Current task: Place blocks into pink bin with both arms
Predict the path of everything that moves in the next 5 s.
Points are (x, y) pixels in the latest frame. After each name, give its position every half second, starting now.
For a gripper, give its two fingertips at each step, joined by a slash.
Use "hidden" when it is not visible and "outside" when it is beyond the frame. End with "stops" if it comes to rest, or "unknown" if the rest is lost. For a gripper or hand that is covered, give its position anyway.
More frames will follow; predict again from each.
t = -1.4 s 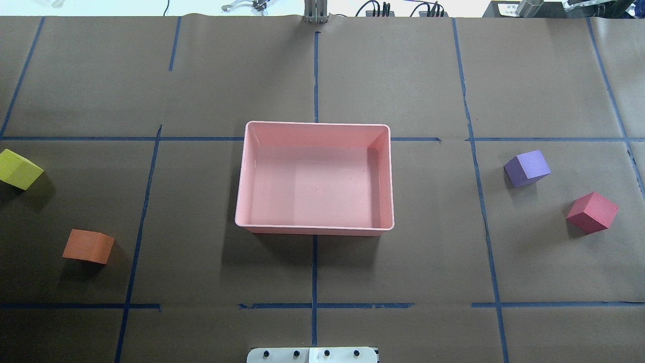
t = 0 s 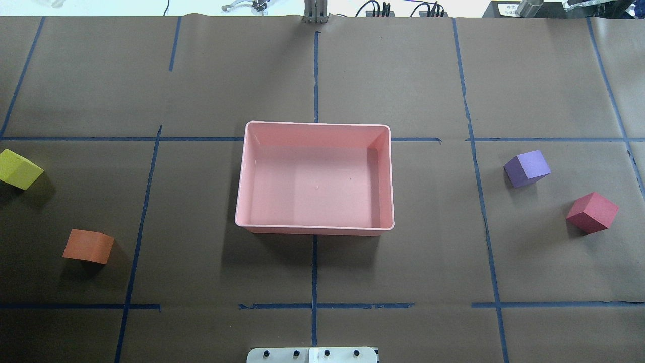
red block: (592, 213) (592, 213) (592, 213) (592, 213) (591, 212) (590, 212) (584, 206) (571, 193) (516, 181) (404, 198) (345, 202)
robot's left gripper: outside outside outside outside outside outside outside outside (0, 185)/(36, 183) (39, 220)/(77, 217) (57, 242)/(96, 240)
robot's right gripper: outside outside (606, 198)/(633, 175) (592, 214)/(612, 186) (598, 223)/(613, 192) (595, 228)/(608, 198) (591, 227)/(601, 205) (588, 214)/(602, 195) (511, 190)/(534, 179) (390, 203)/(418, 198) (332, 208)/(360, 206)

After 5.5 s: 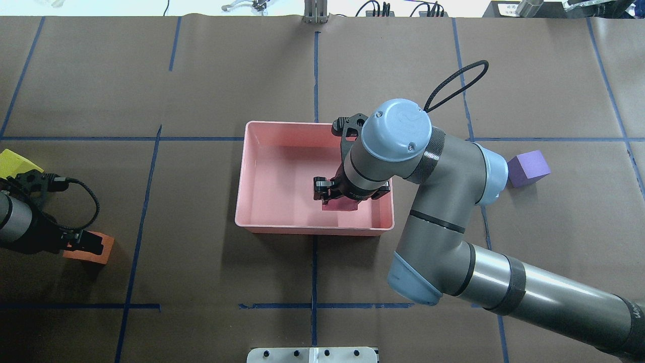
orange block: (89, 246) (89, 246) (102, 229) (117, 212) (131, 194) (210, 177) (275, 173) (292, 196) (304, 210) stops
purple block: (527, 168) (527, 168) (527, 168) (527, 168) (527, 168) (527, 168) (527, 168) (527, 168) (526, 169) (524, 169) (473, 166)
robot's left gripper: (60, 249)/(100, 250) (62, 253)/(102, 255) (66, 256)/(102, 258) (74, 243)/(99, 245) (109, 208)/(130, 208) (211, 177)/(234, 171) (261, 182)/(285, 176) (269, 195)/(296, 189) (260, 194)/(302, 184) (226, 168)/(269, 157) (151, 151)/(194, 150)
robot's right gripper: (326, 200)/(353, 199) (324, 193)/(365, 193) (380, 176)/(421, 178) (444, 167)/(486, 168) (510, 168)/(551, 162) (540, 172)/(581, 164) (529, 169)/(565, 162) (518, 171)/(553, 163) (511, 175)/(545, 167) (508, 172)/(536, 165) (493, 154)/(515, 147)

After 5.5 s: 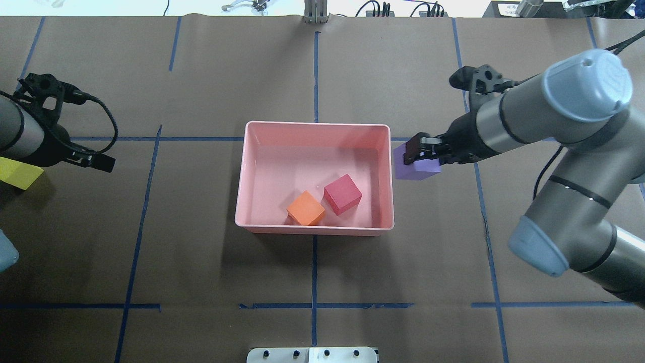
purple block: (416, 161) (356, 176) (327, 176) (321, 169) (317, 164) stops
yellow block: (18, 169) (18, 169) (18, 169) (18, 169) (18, 169) (18, 169) (18, 169) (64, 161) (125, 150) (186, 138) (242, 159)
robot's left gripper: (65, 154)/(107, 167) (18, 151)/(56, 170) outside/(24, 166) outside/(8, 172) outside/(11, 180) outside/(19, 180) outside/(26, 176) (12, 158)/(30, 168) (55, 137)/(74, 140) (175, 137)/(194, 131) (250, 162)/(272, 155)
robot's right gripper: (401, 161)/(426, 164) (329, 183)/(356, 188) (317, 174)/(342, 179) (306, 167)/(335, 174) (298, 142)/(338, 154) (343, 136)/(383, 148) (375, 127)/(416, 138) (439, 125)/(480, 134) (497, 113)/(538, 122) (546, 123)/(588, 126) (553, 128)/(595, 130)

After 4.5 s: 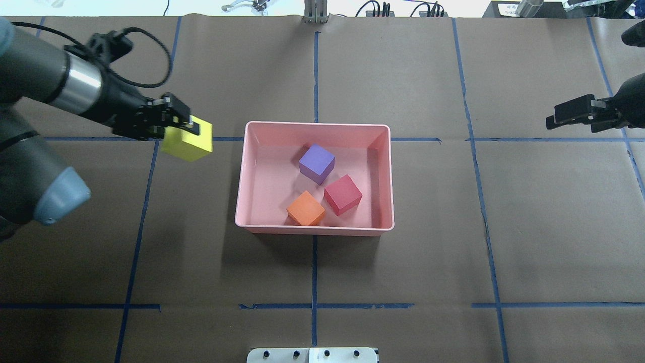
yellow block: (186, 138) (242, 159) (265, 165) (268, 160) (270, 156) stops
robot's left gripper: (176, 138)/(195, 131) (250, 162)/(273, 155) (246, 166)/(276, 157) (217, 160)/(254, 149) (122, 167)/(161, 168) outside/(24, 165) outside outside outside outside outside
robot's right gripper: (546, 123)/(588, 126) (553, 128)/(595, 130) (553, 129)/(595, 131) (560, 133)/(602, 134) (601, 139)/(642, 138) outside outside outside stops

